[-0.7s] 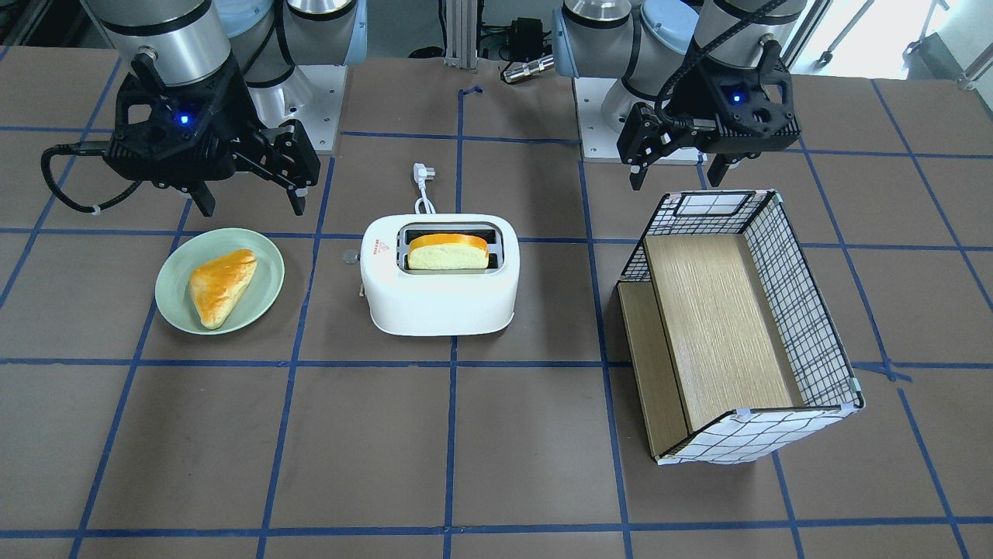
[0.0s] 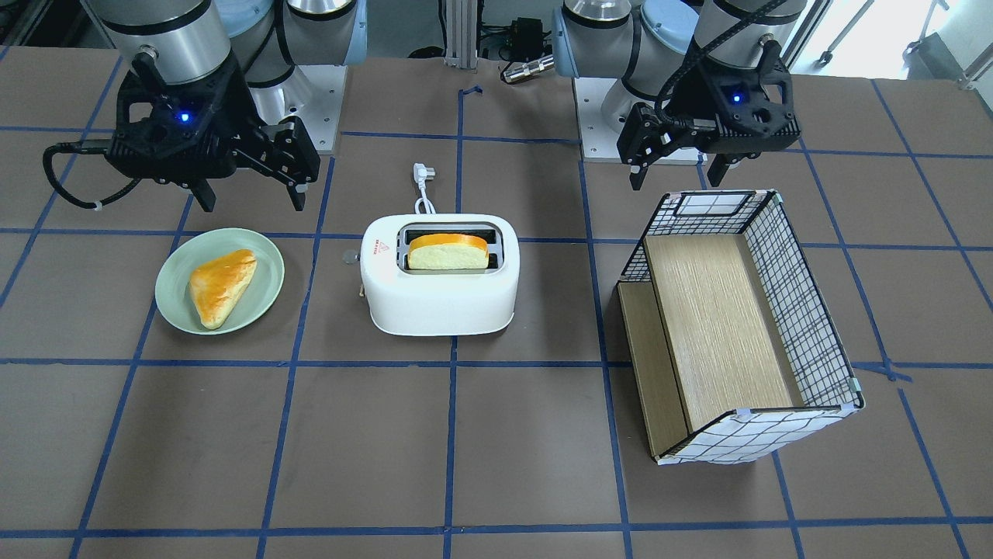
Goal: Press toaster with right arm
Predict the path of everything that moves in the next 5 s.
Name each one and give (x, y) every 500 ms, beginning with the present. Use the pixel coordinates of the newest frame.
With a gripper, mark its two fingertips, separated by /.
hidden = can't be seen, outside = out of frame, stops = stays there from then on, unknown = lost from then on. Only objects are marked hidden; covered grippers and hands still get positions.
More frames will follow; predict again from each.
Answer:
robot's right gripper: (299, 206)/(217, 207) (288, 192)/(224, 192) (303, 168)/(299, 168) (307, 188)/(307, 188) (331, 224)/(331, 224) (348, 245)/(348, 245) (349, 252)/(349, 252) (352, 258)/(352, 258) (355, 266)/(355, 266) stops

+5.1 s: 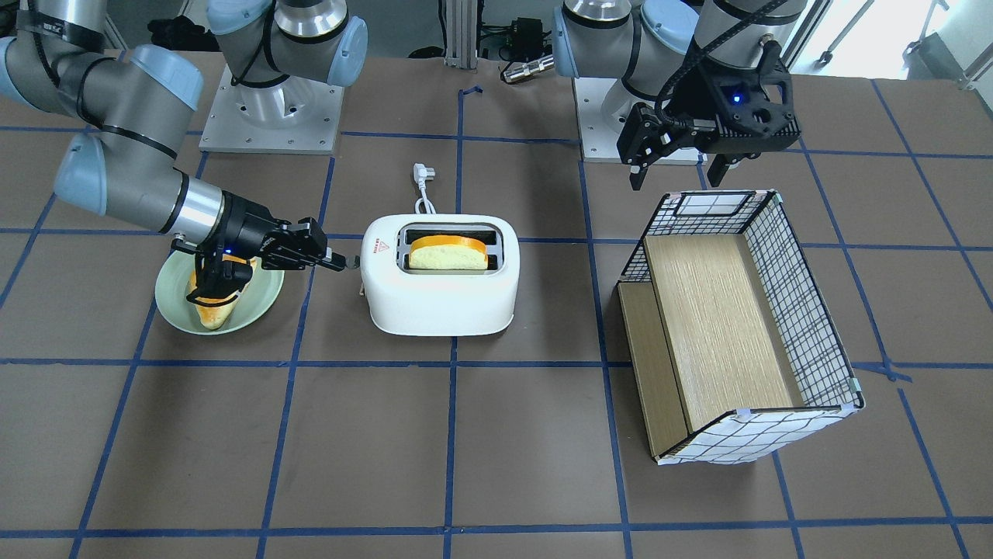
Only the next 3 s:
robot's right gripper: (344, 264)/(344, 265) (293, 251)/(293, 251) (216, 204)/(216, 204) (234, 192)/(233, 192) (273, 216)/(208, 208) (301, 213)/(219, 207) (302, 212)/(220, 206)

